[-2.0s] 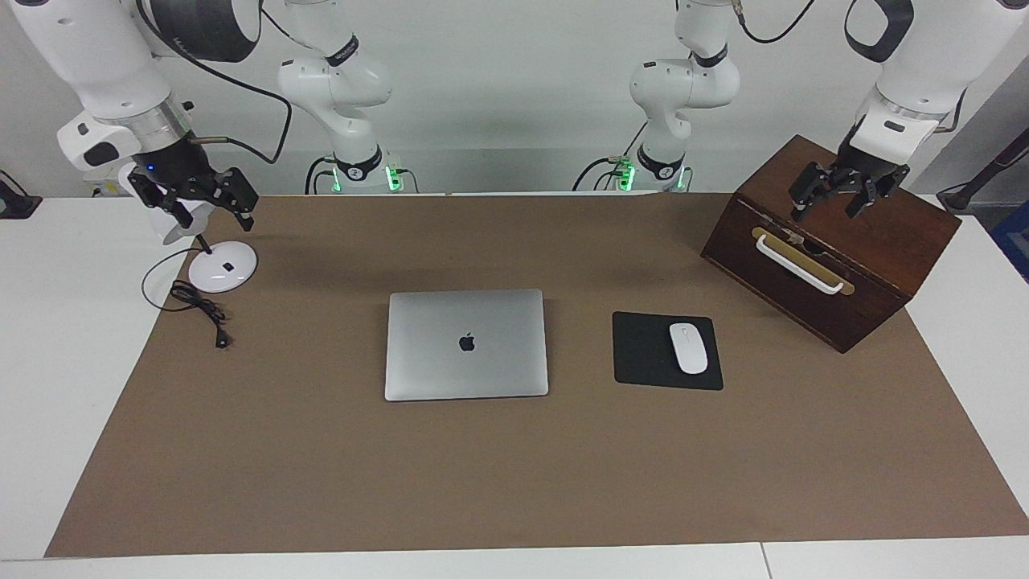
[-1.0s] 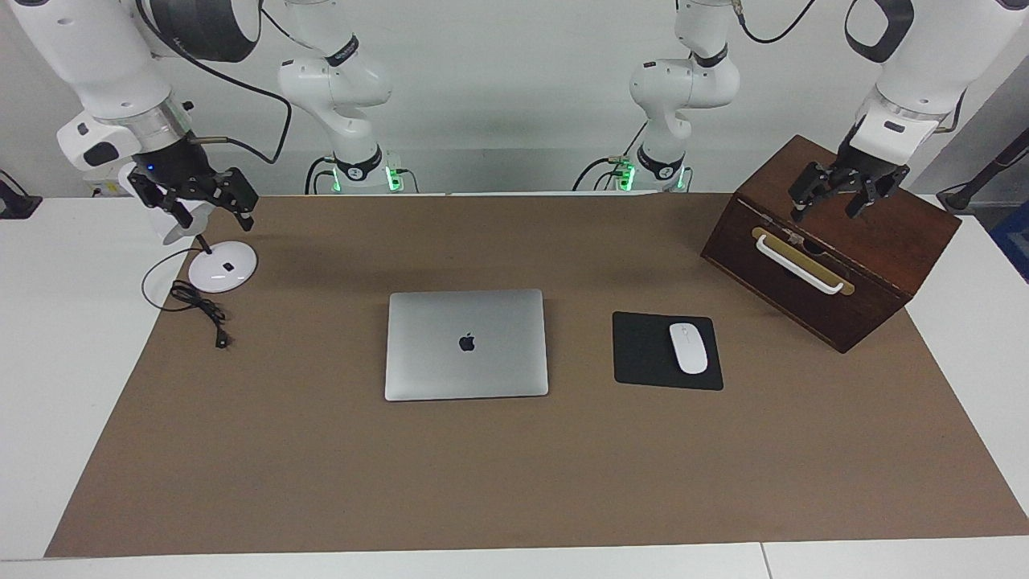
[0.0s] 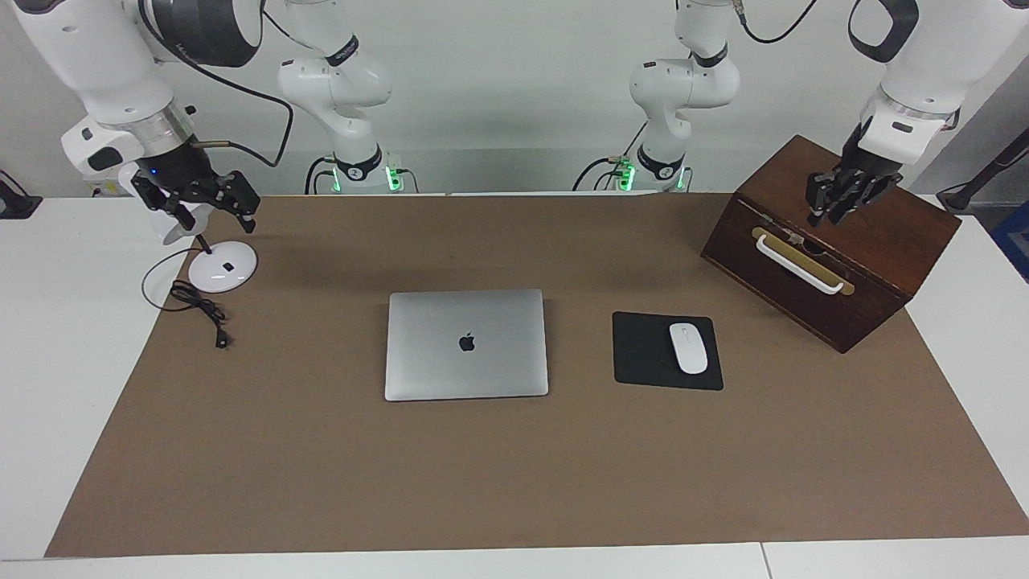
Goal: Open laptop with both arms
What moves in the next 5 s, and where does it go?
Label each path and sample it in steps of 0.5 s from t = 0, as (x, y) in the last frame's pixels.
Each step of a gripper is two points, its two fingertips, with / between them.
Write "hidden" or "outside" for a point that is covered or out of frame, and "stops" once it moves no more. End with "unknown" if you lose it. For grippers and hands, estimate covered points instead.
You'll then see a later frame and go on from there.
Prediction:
robot's left gripper: (813, 222)/(835, 219) (827, 225)/(827, 225) (838, 232)/(839, 232) (838, 246)/(838, 246) (791, 264)/(791, 264) (726, 268)/(727, 268) (684, 269)/(685, 269) (632, 273)/(632, 273) (594, 272)/(595, 272) (563, 275)/(563, 275) (540, 270)/(540, 270)
robot's right gripper: (193, 226)/(249, 229) (193, 226)/(249, 229) (192, 228)/(249, 228) (191, 228)/(249, 228) (191, 228)/(249, 228) (189, 230)/(247, 230) (186, 242)/(245, 243) (232, 280)/(284, 281) (327, 293)/(365, 295) (402, 298)/(429, 300) (458, 286)/(481, 284)

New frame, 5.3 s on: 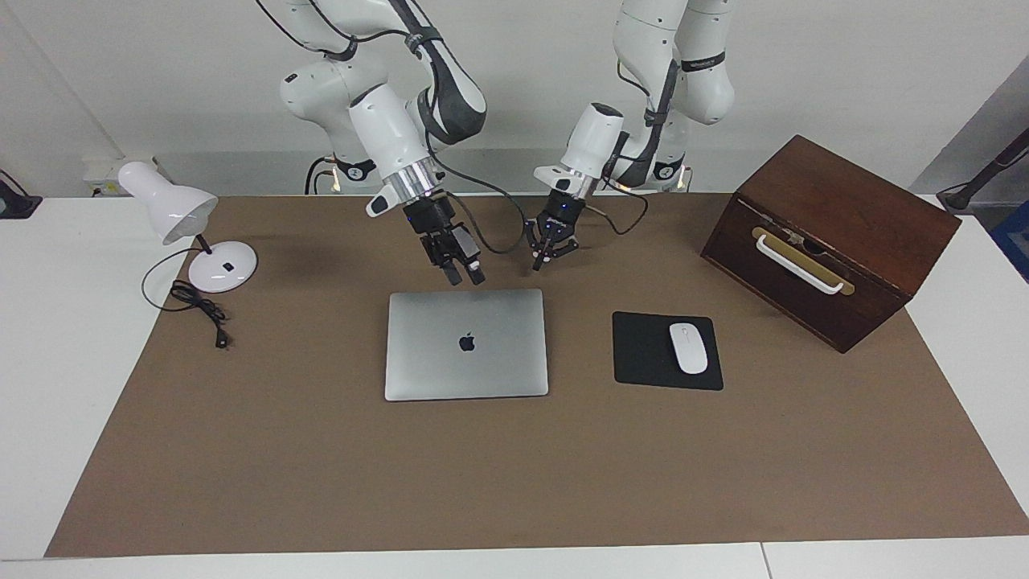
robot's left gripper: (535, 270)/(535, 270) (525, 281)/(526, 281) (530, 287)/(530, 287) (531, 297)/(531, 297) (534, 304)/(534, 304) (532, 308)/(533, 308) (533, 310)/(533, 310) stops
robot's right gripper: (458, 285)/(479, 284) (466, 276)/(482, 276) (470, 272)/(478, 277) (464, 272)/(466, 280) (459, 278)/(463, 288) (459, 283)/(464, 294) (462, 288)/(467, 300) (461, 292)/(466, 303) (464, 297)/(469, 308) (471, 307)/(475, 319) (479, 311)/(484, 323)

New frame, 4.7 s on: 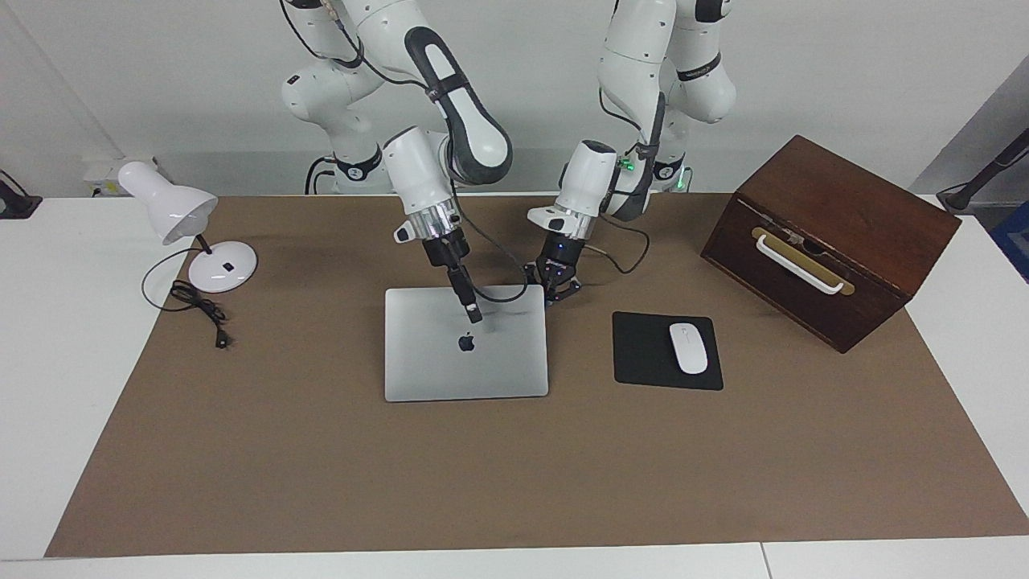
robot's right gripper: (472, 309)/(477, 321) (481, 312)/(485, 325) (481, 313)/(487, 324) (475, 317)/(481, 329) (476, 317)/(482, 329) (477, 311)/(492, 326) (466, 316)/(486, 332) (453, 322)/(477, 339) (449, 328)/(475, 345) (437, 340)/(464, 355) (428, 348)/(456, 364)

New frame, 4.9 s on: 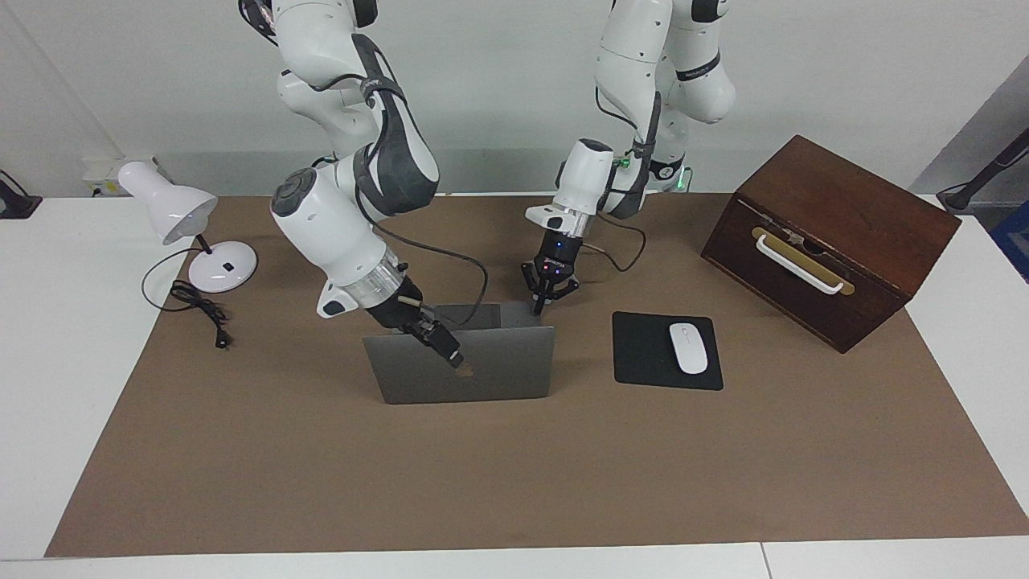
robot's left gripper: (537, 314)/(537, 314) (537, 314)/(537, 314) (537, 314)/(537, 314) (537, 314)/(537, 314) (537, 314)/(537, 314) (537, 314)/(537, 314) (537, 314)/(537, 314) (535, 315)/(535, 315) (535, 316)/(535, 316) (556, 312)/(556, 312) (588, 302)/(589, 302)
robot's right gripper: (429, 347)/(457, 363) (421, 350)/(452, 367) (420, 351)/(452, 368) (413, 356)/(444, 373) (411, 358)/(443, 376) (407, 357)/(440, 374) (410, 351)/(444, 368) (403, 343)/(439, 359) (392, 331)/(430, 347) (370, 316)/(409, 332) (349, 291)/(393, 304)

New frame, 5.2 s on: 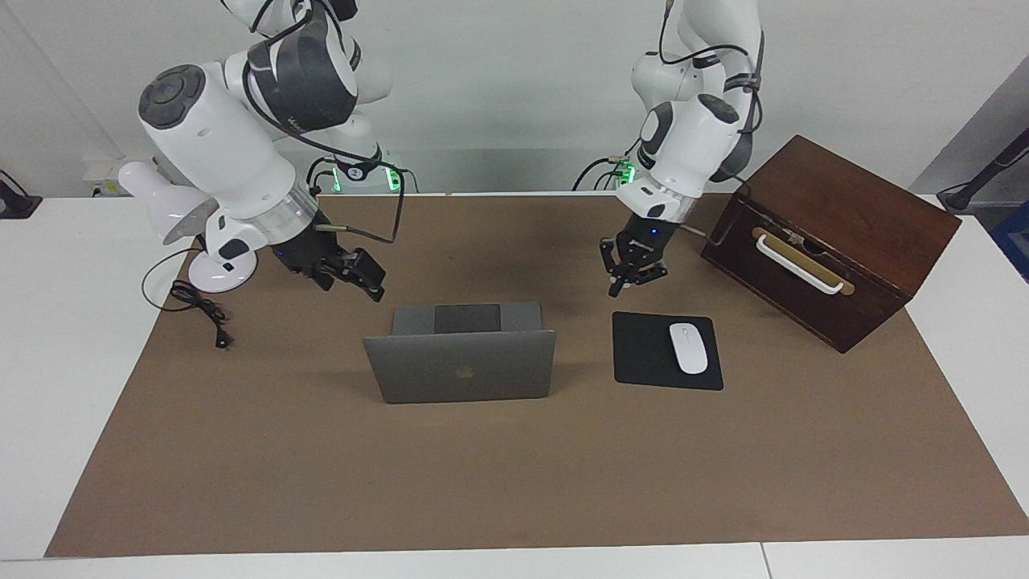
robot's left gripper: (614, 294)/(615, 295) (693, 246)/(694, 246) (761, 211)/(761, 212) (822, 203)/(822, 203) (828, 193)/(867, 196) (827, 217)/(884, 219) (814, 242)/(869, 241) (811, 236)/(865, 235) (816, 222)/(871, 221) (815, 221)/(869, 219) (802, 212)/(854, 211)
robot's right gripper: (330, 286)/(376, 296) (255, 251)/(314, 251) (193, 207)/(258, 207) (179, 202)/(238, 208) (189, 208)/(245, 213) (180, 222)/(238, 227) (175, 233)/(232, 238) (171, 235)/(228, 241) (178, 236)/(236, 241) stops

